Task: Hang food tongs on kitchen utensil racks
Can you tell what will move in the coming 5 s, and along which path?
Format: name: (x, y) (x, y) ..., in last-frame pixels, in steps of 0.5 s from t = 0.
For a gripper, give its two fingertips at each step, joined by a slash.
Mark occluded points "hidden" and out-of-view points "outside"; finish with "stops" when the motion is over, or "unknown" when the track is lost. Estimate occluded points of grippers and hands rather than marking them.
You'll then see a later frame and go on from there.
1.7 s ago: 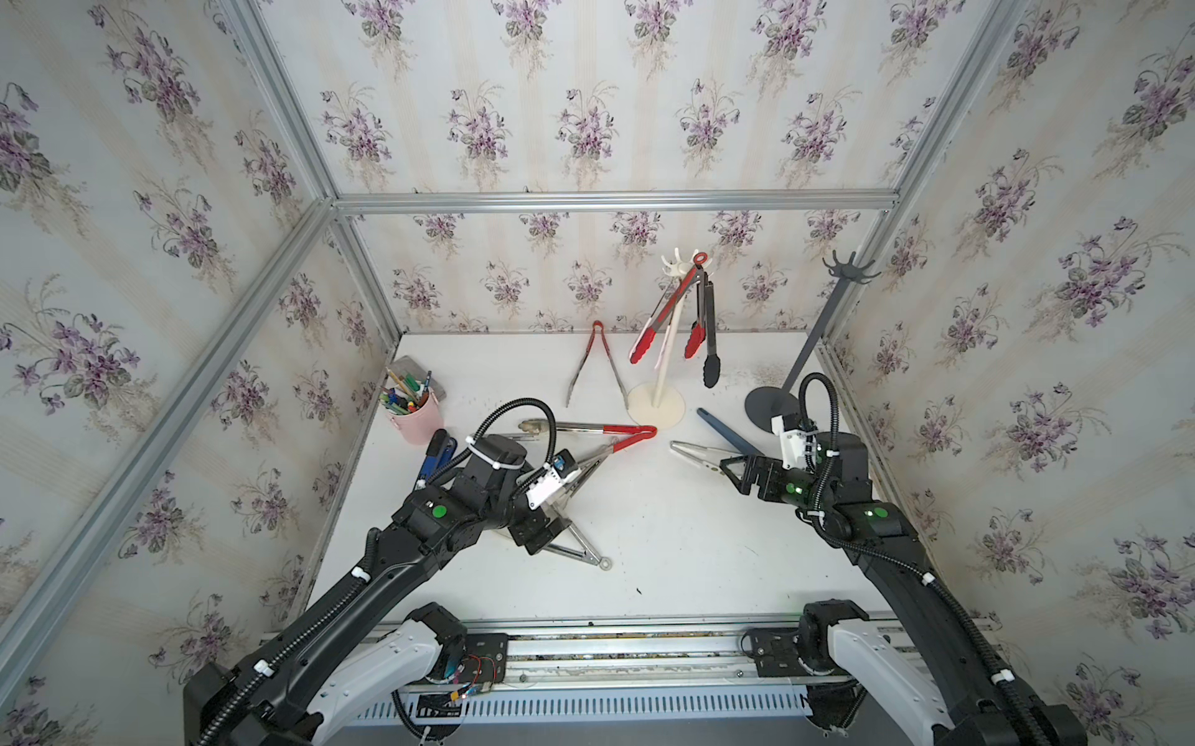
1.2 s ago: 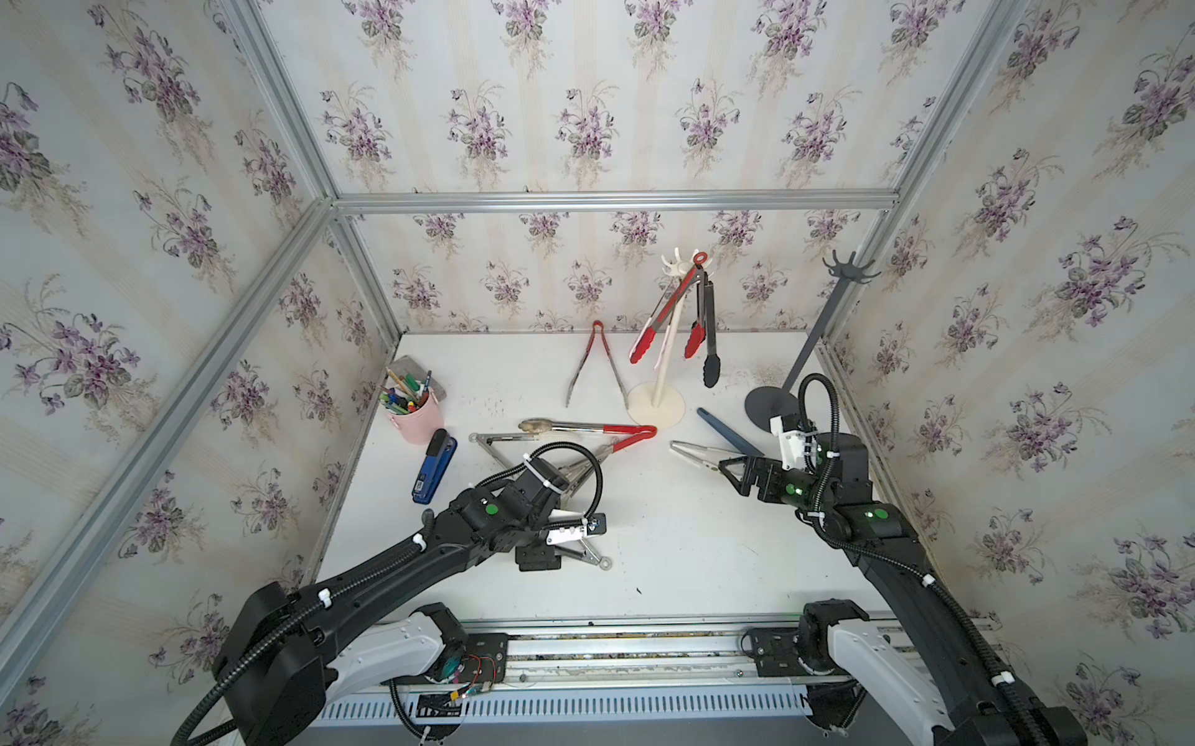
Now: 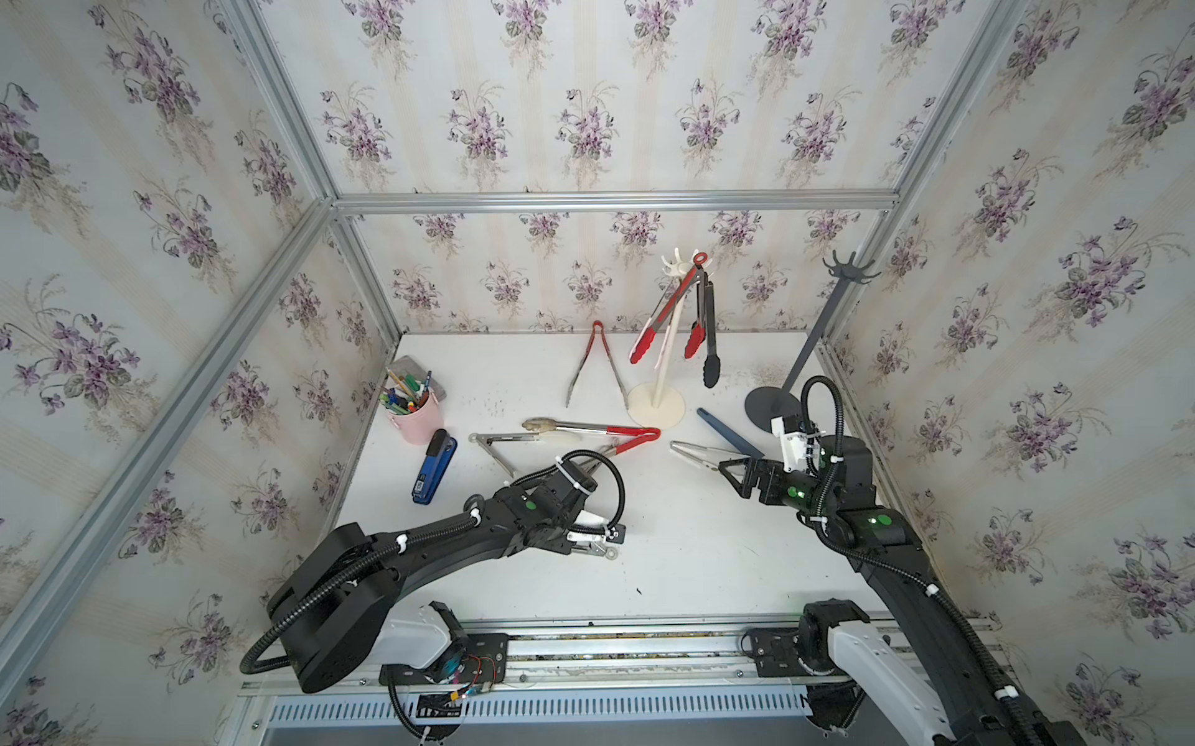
large white-tipped steel tongs: (555, 537) (559, 545) (576, 517) (579, 470) (586, 422) (594, 374) (603, 352) (612, 349) (620, 345) stops
robot's left gripper: (574, 513)/(571, 529) (577, 515)/(576, 521) (589, 481)/(590, 487) (576, 426)/(579, 431) (575, 369)/(579, 373) (592, 326)/(595, 331) (612, 322)/(614, 326) (624, 316)/(626, 320) stops

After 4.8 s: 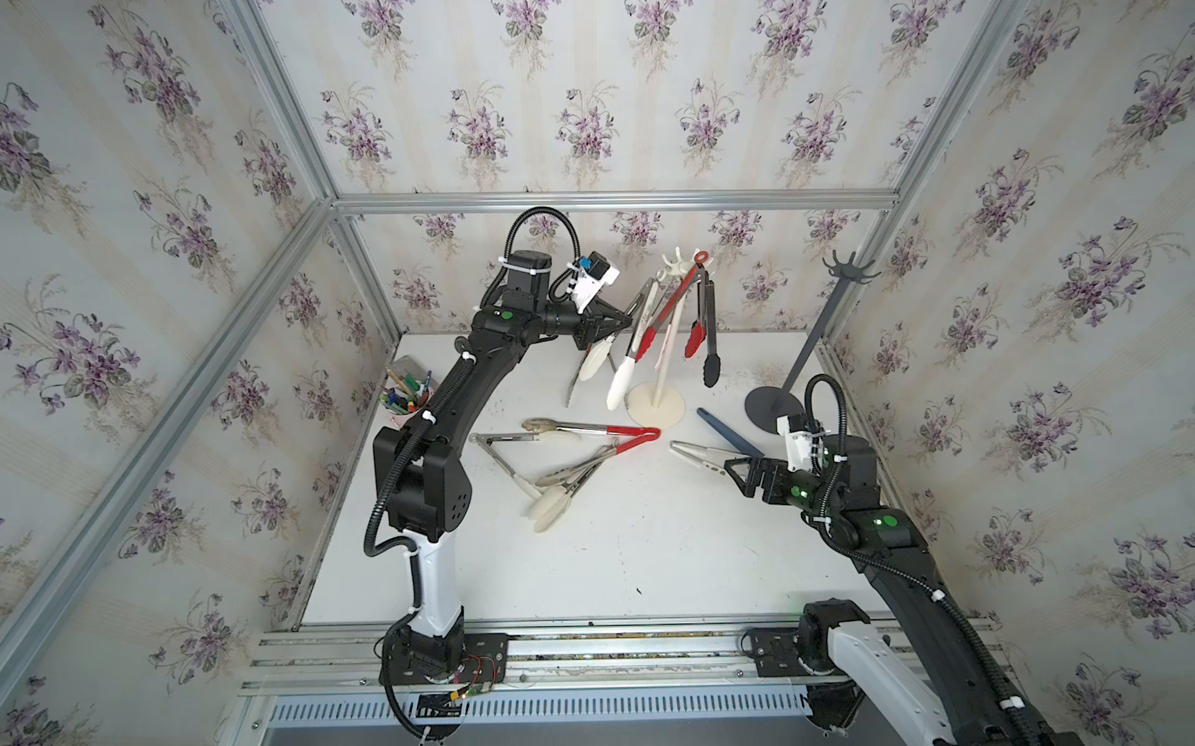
robot's left gripper: (629, 318)/(631, 321) (626, 311)/(629, 314) (629, 310)/(631, 314) (631, 316)/(633, 319) (624, 310)/(636, 324) (595, 290)/(625, 315) (530, 350)/(573, 363) (531, 416)/(567, 444) (583, 445)/(596, 474) (593, 447)/(601, 472) (596, 451)/(602, 469)
robot's right gripper: (728, 464)/(764, 468) (728, 463)/(765, 467) (728, 463)/(764, 467) (728, 463)/(764, 467) (738, 441)/(776, 441) (744, 433)/(784, 431) (741, 437)/(779, 433) (736, 442)/(772, 438) (740, 446)/(776, 441) stops

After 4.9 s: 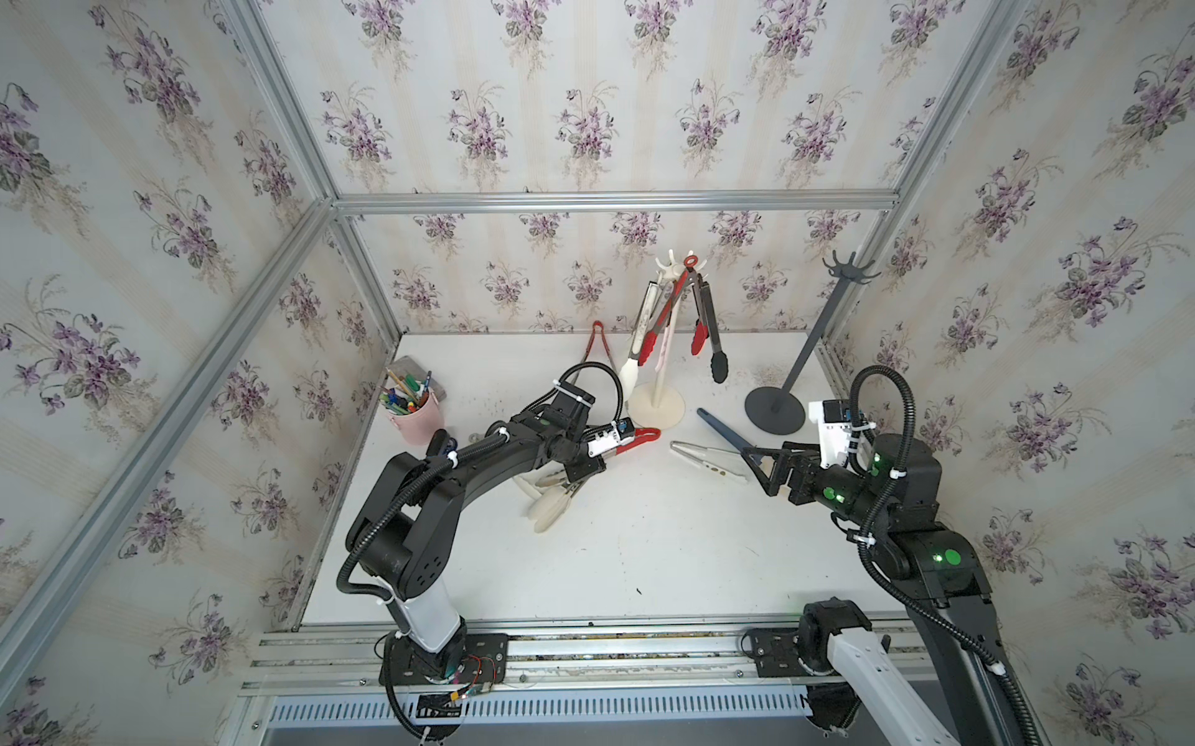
red-handled steel tongs: (597, 446) (597, 446) (597, 446) (601, 447) (597, 451) (590, 449) (571, 421) (565, 374) (572, 323) (586, 301) (599, 298)
robot's left gripper: (595, 451)/(602, 470) (597, 452)/(602, 465) (597, 457)/(600, 465) (597, 461)/(598, 463) (592, 464)/(593, 466) (582, 479)/(583, 481) (567, 459)/(568, 460) (560, 384)/(561, 386) (566, 344)/(567, 345) (582, 320)/(582, 320) (592, 320)/(593, 321)
robot's right gripper: (745, 450)/(782, 446) (745, 453)/(782, 450) (743, 455)/(781, 453) (744, 455)/(782, 453) (746, 455)/(785, 453) (747, 456)/(786, 452) (744, 453)/(781, 447) (748, 430)/(786, 426) stops

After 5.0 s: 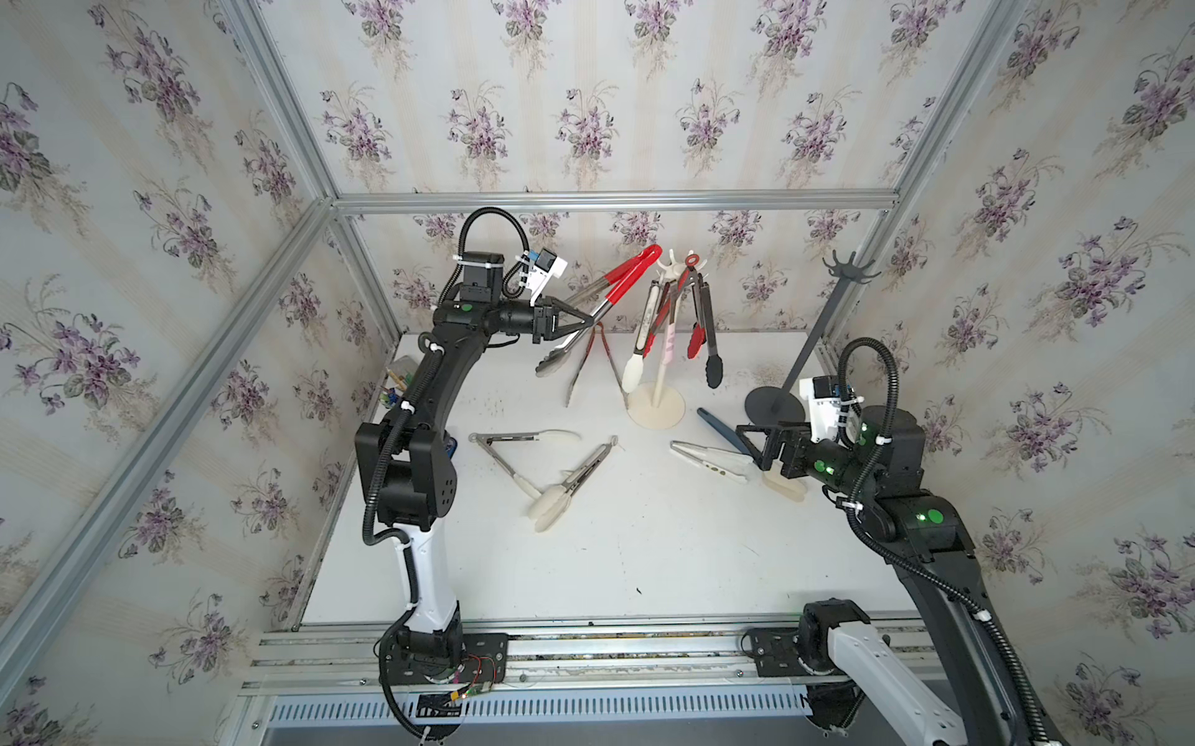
red-handled steel tongs: (599, 298) (607, 304) (609, 308) (630, 315) (650, 317) stops
robot's left gripper: (592, 320)/(593, 321) (599, 324)/(600, 325) (601, 325)/(601, 325) (600, 327)/(602, 330) (587, 310)/(601, 322) (553, 301)/(585, 322) (538, 331)/(573, 355) (524, 373)/(562, 397) (518, 382)/(557, 404) stops
robot's right gripper: (740, 429)/(777, 427) (740, 430)/(777, 428) (741, 433)/(778, 430) (741, 434)/(779, 431) (740, 433)/(778, 432) (732, 450)/(767, 459) (726, 467)/(758, 475) (716, 471)/(742, 473) (712, 473)/(733, 470) (709, 472)/(723, 469) (712, 477)/(718, 475)

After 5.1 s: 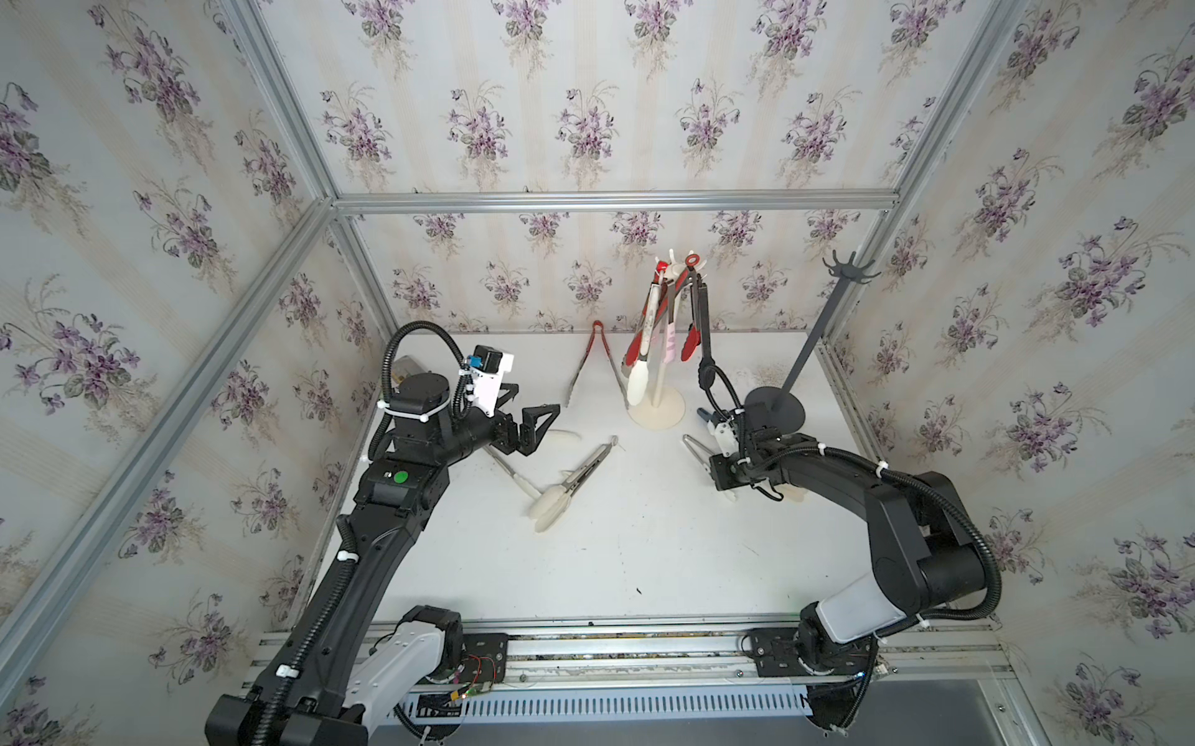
small white-tipped steel tongs: (715, 464) (715, 466) (715, 466) (715, 466) (715, 466) (715, 465) (720, 445) (728, 419) (739, 377) (749, 327) (746, 297)
robot's left gripper: (518, 388)/(557, 409) (519, 389)/(558, 409) (523, 389)/(561, 408) (523, 390)/(561, 411) (522, 397)/(560, 417) (521, 402)/(559, 425) (517, 383)/(558, 412) (538, 370)/(577, 402) (541, 370)/(579, 404) (538, 377)/(576, 412) (535, 388)/(573, 423)
robot's right gripper: (713, 475)/(717, 474) (709, 464)/(711, 463) (716, 430)/(718, 429) (704, 461)/(721, 455) (704, 480)/(720, 474) (708, 479)/(712, 478) (714, 462)/(716, 461) (723, 445)/(726, 444) (733, 401)/(735, 400) (737, 344)/(738, 343) (739, 311)/(740, 310)

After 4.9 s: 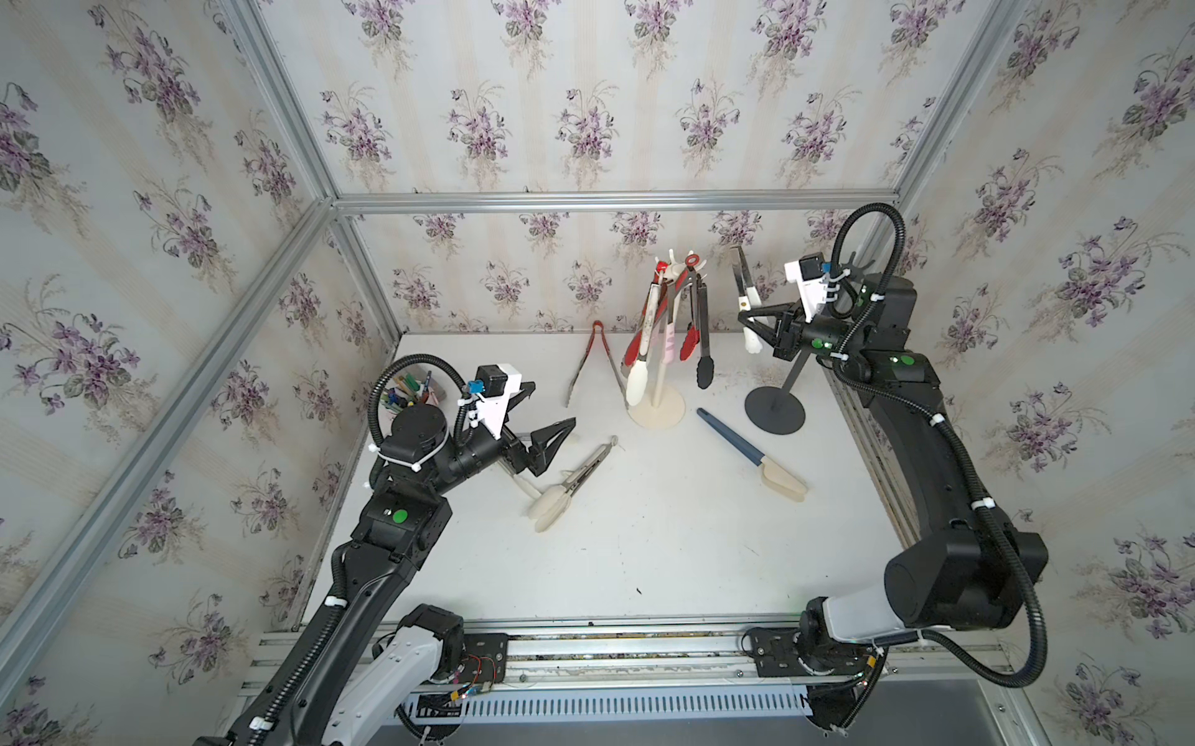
small white-tipped steel tongs: (749, 300) (736, 286) (730, 293) (725, 299) (722, 296) (716, 297) (714, 301) (708, 302) stops
robot's left gripper: (535, 386)/(573, 421) (534, 394)/(572, 430) (532, 402)/(570, 437) (532, 405)/(569, 440) (531, 408)/(569, 443) (529, 410)/(568, 445) (530, 412)/(568, 446) (530, 411)/(569, 445) (537, 402)/(575, 433) (555, 402)/(591, 434) (557, 402)/(593, 434)
robot's right gripper: (740, 315)/(742, 314) (732, 300)/(732, 299) (726, 312)/(727, 311) (724, 315)/(724, 314) (724, 305)/(724, 303) (716, 311)/(717, 309) (712, 316)/(713, 315) (713, 316)/(719, 304) (735, 308)/(751, 293) (754, 377)/(777, 373) (770, 413)/(796, 417)

